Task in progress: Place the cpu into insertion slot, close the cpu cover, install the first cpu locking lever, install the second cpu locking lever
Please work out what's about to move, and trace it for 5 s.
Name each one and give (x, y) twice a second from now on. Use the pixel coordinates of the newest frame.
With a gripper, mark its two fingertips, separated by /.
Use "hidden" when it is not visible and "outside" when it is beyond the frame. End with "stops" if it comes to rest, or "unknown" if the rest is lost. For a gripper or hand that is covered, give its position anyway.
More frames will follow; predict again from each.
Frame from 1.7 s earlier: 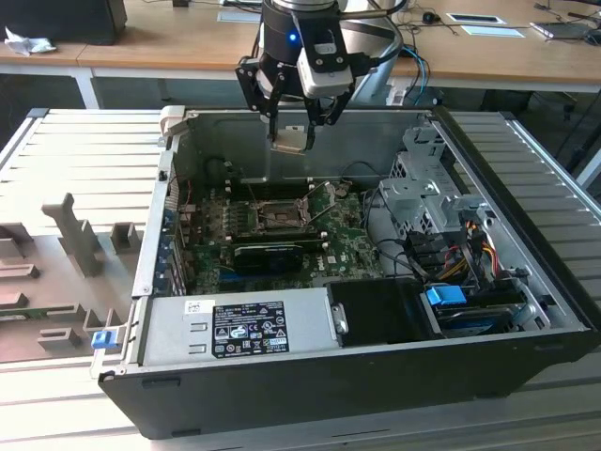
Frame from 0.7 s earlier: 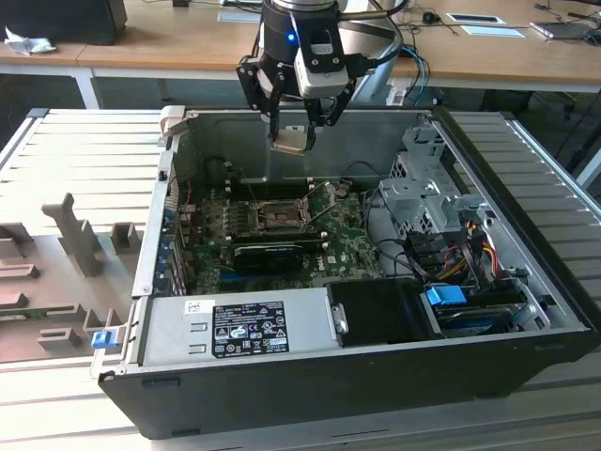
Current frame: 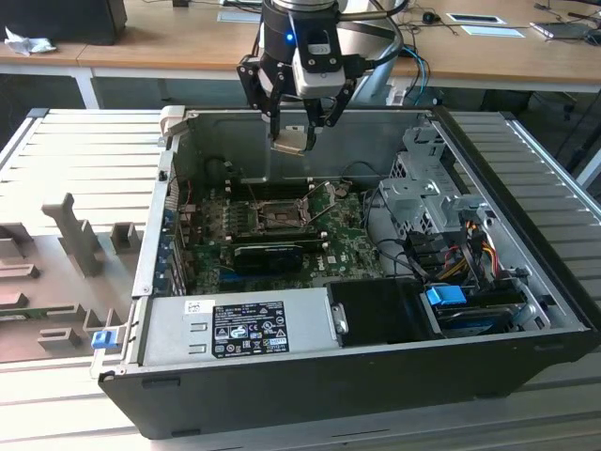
gripper: (308, 153)/(277, 146) (308, 154)/(278, 146) (309, 154)/(278, 146) (309, 155)/(279, 146) (309, 155)/(279, 146) (309, 156)/(280, 146) (309, 157)/(281, 146) (310, 160)/(283, 147) (310, 161)/(285, 147) (310, 164)/(286, 149) (309, 167)/(286, 152)

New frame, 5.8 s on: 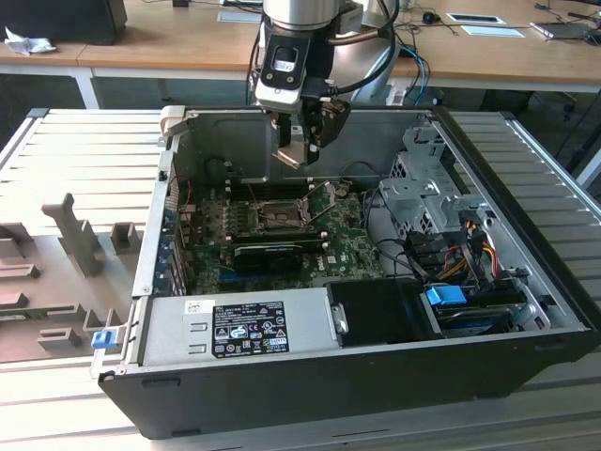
gripper: (309, 169)/(286, 154) (309, 170)/(287, 154) (309, 171)/(288, 155) (309, 172)/(290, 155) (308, 173)/(291, 155) (308, 174)/(293, 156) (308, 176)/(294, 157) (307, 177)/(296, 158) (303, 179)/(294, 159) stops

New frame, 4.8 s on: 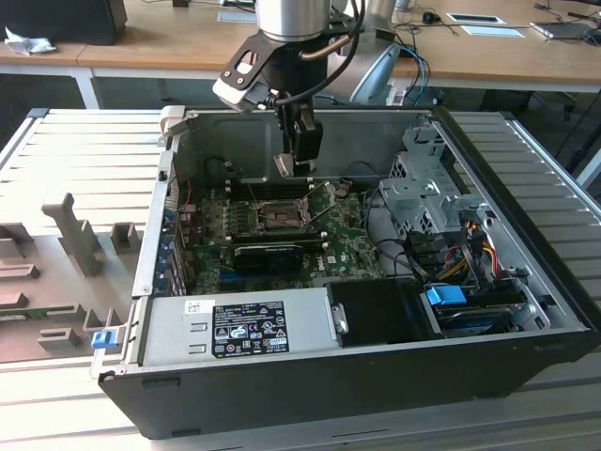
silver square CPU: (295, 163) (295, 165) (295, 167) (295, 168) (295, 169) (294, 171) (293, 173) (293, 174) stops
gripper: (301, 183)/(292, 163) (300, 184)/(292, 164) (300, 185)/(292, 165) (300, 186)/(291, 167) (300, 188)/(291, 168) (300, 190)/(291, 170) (299, 192)/(290, 172) stops

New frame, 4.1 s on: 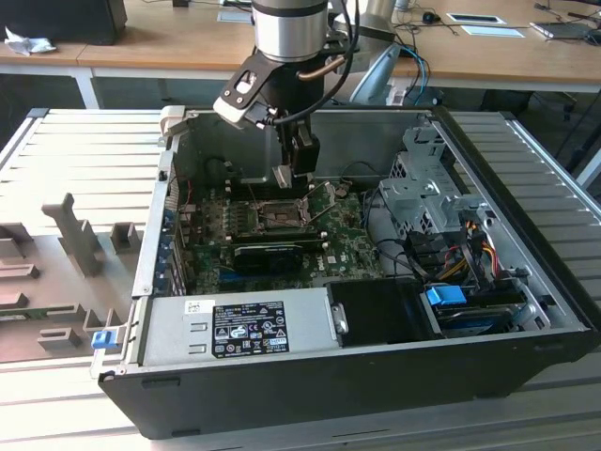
silver square CPU: (293, 176) (293, 177) (293, 179) (292, 180) (292, 181) (292, 182) (291, 184) (291, 185) stops
gripper: (299, 194)/(290, 174) (299, 195)/(290, 175) (299, 196)/(290, 176) (299, 198)/(290, 178) (299, 199)/(290, 179) (298, 200)/(290, 180) (298, 201)/(290, 182) (298, 203)/(290, 183) stops

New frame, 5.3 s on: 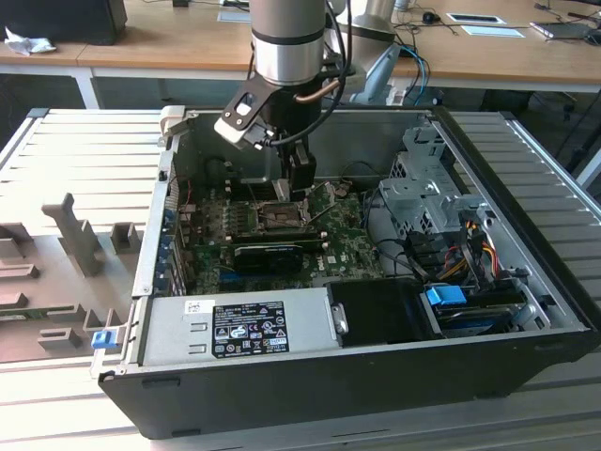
gripper: (297, 207)/(290, 187) (297, 208)/(290, 188) (297, 209)/(290, 189) (297, 210)/(290, 190) (297, 211)/(290, 191) (297, 212)/(290, 192) (297, 213)/(290, 193) (297, 214)/(290, 194) (296, 215)/(290, 195) (295, 218)/(290, 198) (293, 219)/(289, 199)

